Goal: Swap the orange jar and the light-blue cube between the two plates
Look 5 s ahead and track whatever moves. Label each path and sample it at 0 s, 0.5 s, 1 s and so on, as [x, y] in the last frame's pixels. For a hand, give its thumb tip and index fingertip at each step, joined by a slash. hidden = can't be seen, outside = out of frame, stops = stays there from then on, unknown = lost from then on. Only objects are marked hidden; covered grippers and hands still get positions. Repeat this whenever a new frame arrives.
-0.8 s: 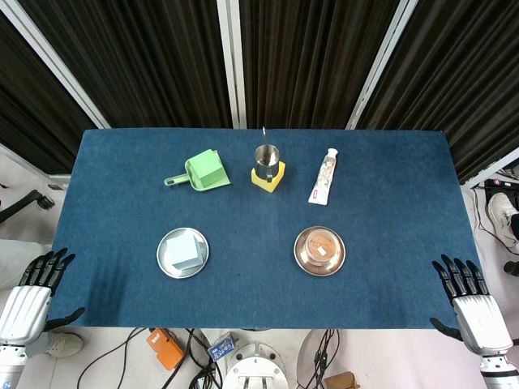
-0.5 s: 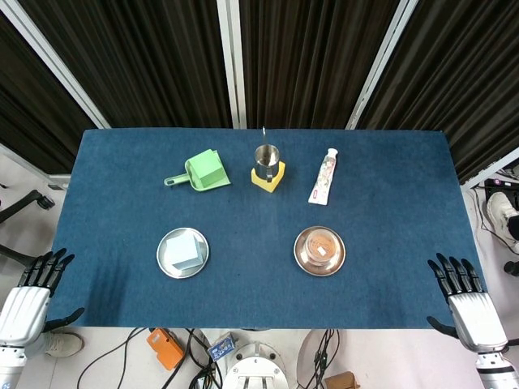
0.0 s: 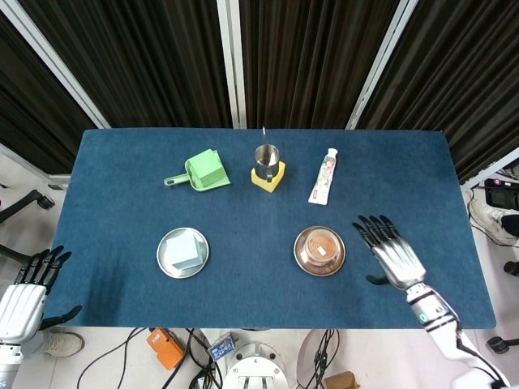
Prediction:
orange jar: [320, 246] [320, 246] [280, 233] [254, 225] stops
light-blue cube: [184, 251] [184, 251] [184, 251] [184, 251] [184, 251] [184, 251] [184, 251] [208, 257] [242, 270] [253, 278] [252, 278]
left robot hand: [82, 306]/[71, 252] [79, 304]/[66, 250] [77, 304]/[64, 250] [80, 305]/[69, 250] [110, 301]/[102, 246] [164, 288]/[159, 235] [199, 270]/[200, 227] [221, 266]/[222, 237] [255, 280]/[258, 256] [272, 300]/[284, 252] [267, 255]/[271, 200]
right robot hand: [366, 277]/[353, 223] [327, 263]/[311, 227] [287, 250]/[272, 213] [266, 247]/[249, 205] [319, 269]/[309, 216] [402, 298]/[405, 241] [420, 317]/[424, 258] [420, 316]/[425, 257] [422, 315]/[426, 256] stops

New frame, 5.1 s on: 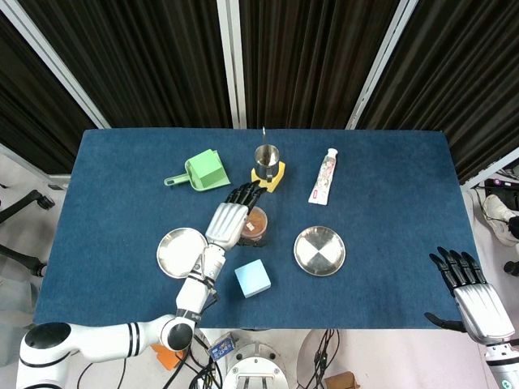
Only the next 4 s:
orange jar: [251, 224] [251, 224] [233, 225] [192, 237] [184, 246] stops
light-blue cube: [252, 278] [252, 278] [252, 278] [252, 278] [252, 278] [252, 278] [253, 277] [270, 265] [320, 241]
left robot hand: [265, 243]/[267, 188] [261, 242]/[259, 198] [239, 243]/[237, 205] [199, 256]/[198, 217] [189, 269]/[192, 219] [149, 277]/[145, 222] [122, 282]/[112, 226] stops
right robot hand: [424, 314]/[429, 254] [426, 315]/[431, 255] [423, 315]/[427, 256] [415, 316]/[416, 257] [400, 318]/[396, 260] [332, 309]/[310, 257] [271, 297]/[244, 251] [283, 281]/[265, 246] [327, 257]/[317, 224]

